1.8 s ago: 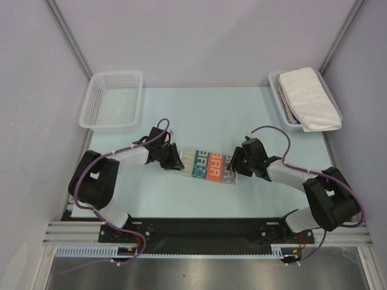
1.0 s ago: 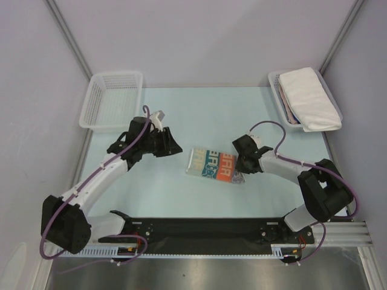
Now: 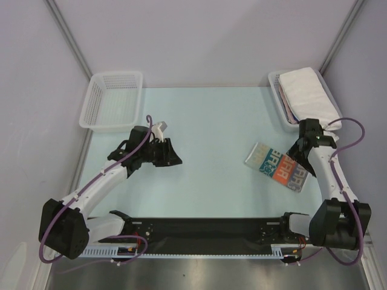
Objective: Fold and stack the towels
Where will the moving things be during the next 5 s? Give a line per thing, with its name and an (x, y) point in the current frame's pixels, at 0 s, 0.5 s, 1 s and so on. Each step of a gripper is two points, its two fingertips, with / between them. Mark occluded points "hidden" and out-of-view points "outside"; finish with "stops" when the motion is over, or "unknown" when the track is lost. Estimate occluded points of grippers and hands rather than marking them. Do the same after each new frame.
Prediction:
folded towel with colorful lettered stripes: (277, 167) (277, 167) (277, 167) (277, 167) (277, 168) (288, 171) (305, 175) (316, 163) (324, 145) (338, 124) (342, 109)
robot's right gripper: (295, 160)/(313, 174) (255, 145)/(264, 150) (251, 146)/(259, 150) (251, 154)/(260, 158) (252, 157)/(257, 160) (265, 165)/(265, 165) (301, 157)/(301, 157) (322, 139)/(322, 139) (330, 125)/(330, 125) (347, 108)/(347, 108) (351, 92)/(351, 92)

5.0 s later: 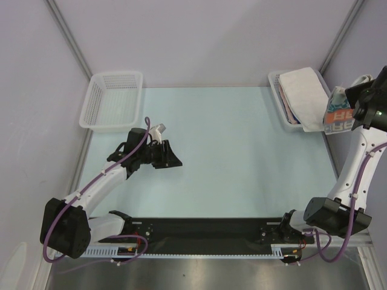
folded towel with colorful lettered stripes: (342, 108) (330, 101) (325, 101) (326, 96) (338, 88) (328, 96) (319, 97) (311, 98) (310, 98) stops
robot's right gripper: (351, 90)/(351, 90) (337, 83)/(337, 83) (325, 85)/(325, 85) (327, 78)/(327, 78) (352, 67)/(352, 67) (321, 76)/(321, 76) (302, 91)/(302, 91) (303, 79)/(307, 89) (309, 75)/(313, 81) (308, 86)/(308, 86) (304, 85)/(304, 86)

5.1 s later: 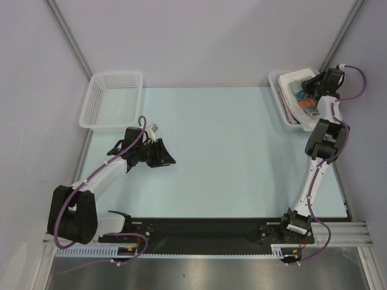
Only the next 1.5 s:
robot's left gripper: (170, 163)/(175, 162) (167, 161)/(172, 160) (164, 146)/(171, 145) (158, 141)/(166, 141)
robot's right gripper: (304, 83)/(305, 85) (304, 70)/(311, 82) (271, 82)/(287, 92) (255, 129)/(272, 137)

